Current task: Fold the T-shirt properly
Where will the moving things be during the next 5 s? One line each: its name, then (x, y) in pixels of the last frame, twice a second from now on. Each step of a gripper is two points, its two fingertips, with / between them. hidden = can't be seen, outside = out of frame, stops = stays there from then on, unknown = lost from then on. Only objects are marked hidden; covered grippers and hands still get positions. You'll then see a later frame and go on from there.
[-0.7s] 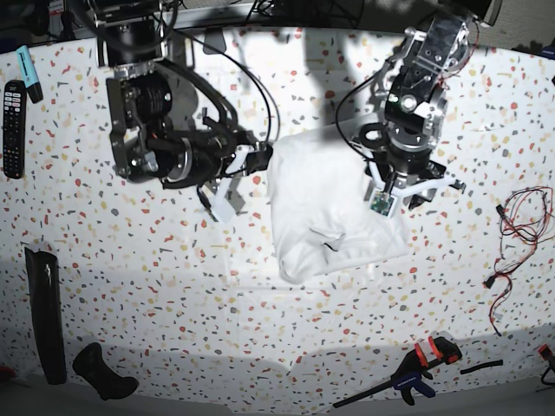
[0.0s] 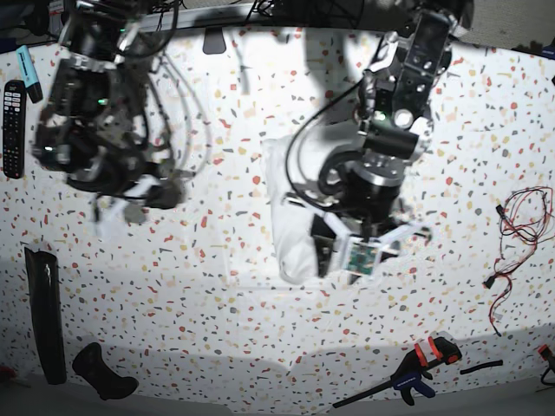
robot's left gripper: (337, 279)/(312, 272) (314, 283)/(293, 279) (323, 248)/(305, 247) (322, 247)/(304, 245) (316, 292)/(295, 290) (373, 273)/(350, 271) (490, 186)/(466, 185) (521, 71)/(501, 69) outside outside outside
robot's right gripper: (171, 220)/(164, 221) (72, 223)/(65, 224) (71, 224)/(63, 224) (70, 224)/(63, 224) (70, 224)/(63, 224) (71, 231)/(64, 231) (58, 232)/(50, 233) (70, 144)/(60, 151) (58, 42)/(47, 48) outside outside

